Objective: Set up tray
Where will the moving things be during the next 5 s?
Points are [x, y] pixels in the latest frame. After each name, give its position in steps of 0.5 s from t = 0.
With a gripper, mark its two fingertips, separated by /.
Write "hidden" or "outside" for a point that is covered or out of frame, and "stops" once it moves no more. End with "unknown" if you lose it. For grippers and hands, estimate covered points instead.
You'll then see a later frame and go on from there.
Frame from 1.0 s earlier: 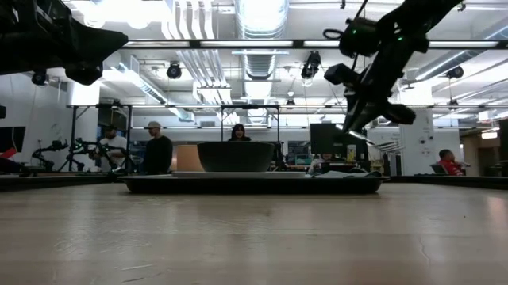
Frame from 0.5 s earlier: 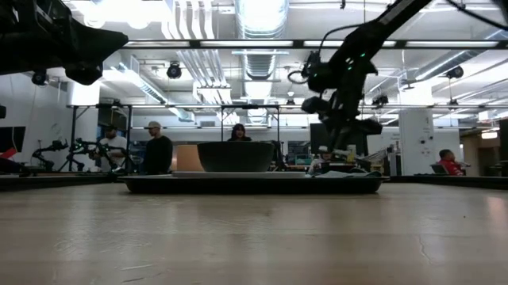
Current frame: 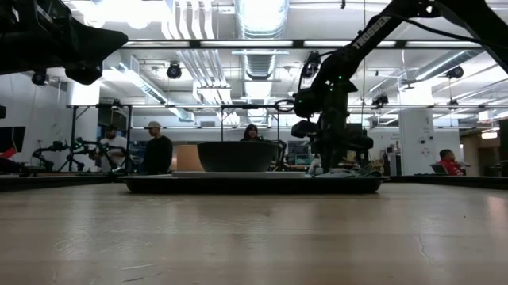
robot's left gripper: [125, 40]/[125, 40] [125, 40]/[125, 40] [125, 41]/[125, 40] [125, 40]/[125, 40] [126, 42]/[126, 42] [129, 67]/[129, 67] [129, 79]/[129, 79] stops
robot's right gripper: [327, 171]/[328, 172] [325, 171]/[333, 173] [291, 112]/[300, 117] [310, 33]/[310, 34] [391, 49]/[391, 49] [406, 72]/[406, 72] [400, 66]/[400, 66] stops

